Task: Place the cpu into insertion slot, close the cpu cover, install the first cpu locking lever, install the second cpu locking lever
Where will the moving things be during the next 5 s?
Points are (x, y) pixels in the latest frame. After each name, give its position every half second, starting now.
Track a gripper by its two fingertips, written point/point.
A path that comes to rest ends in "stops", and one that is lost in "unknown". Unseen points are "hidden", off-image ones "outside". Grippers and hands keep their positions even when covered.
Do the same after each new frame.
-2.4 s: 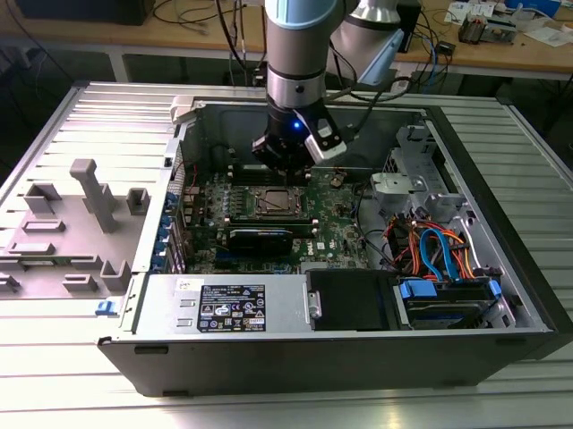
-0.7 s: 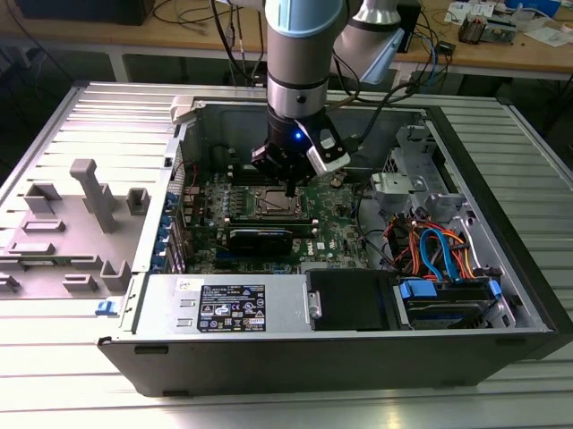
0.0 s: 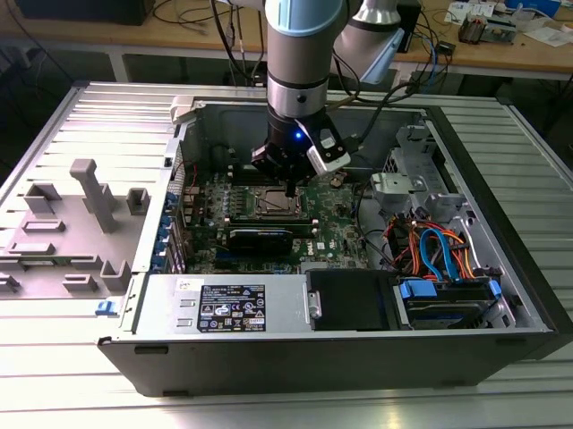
gripper: (290, 194)/(290, 194) (290, 194)/(290, 194) (290, 193)/(290, 193) (291, 192)/(290, 192) (291, 195)/(290, 195) (291, 197)/(291, 197) (289, 199)/(289, 199) (283, 203)/(283, 203) (279, 206)/(279, 206) (274, 207)/(274, 207) (273, 207)/(273, 207)

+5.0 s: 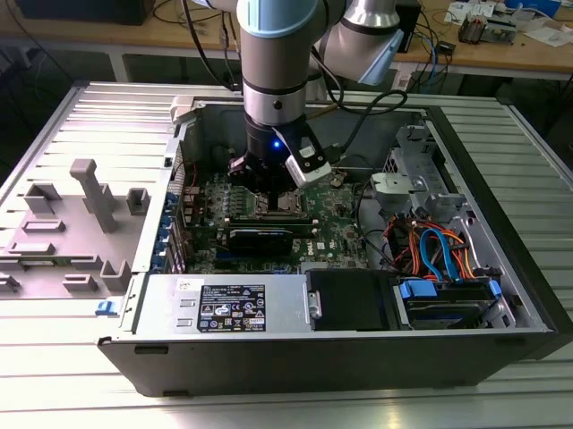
gripper: (273, 207)/(273, 207) (273, 207)/(273, 207) (269, 207)/(269, 207) (267, 207)/(266, 207) (266, 209)/(266, 209) (264, 211)/(264, 211) (262, 210)/(262, 210) stops

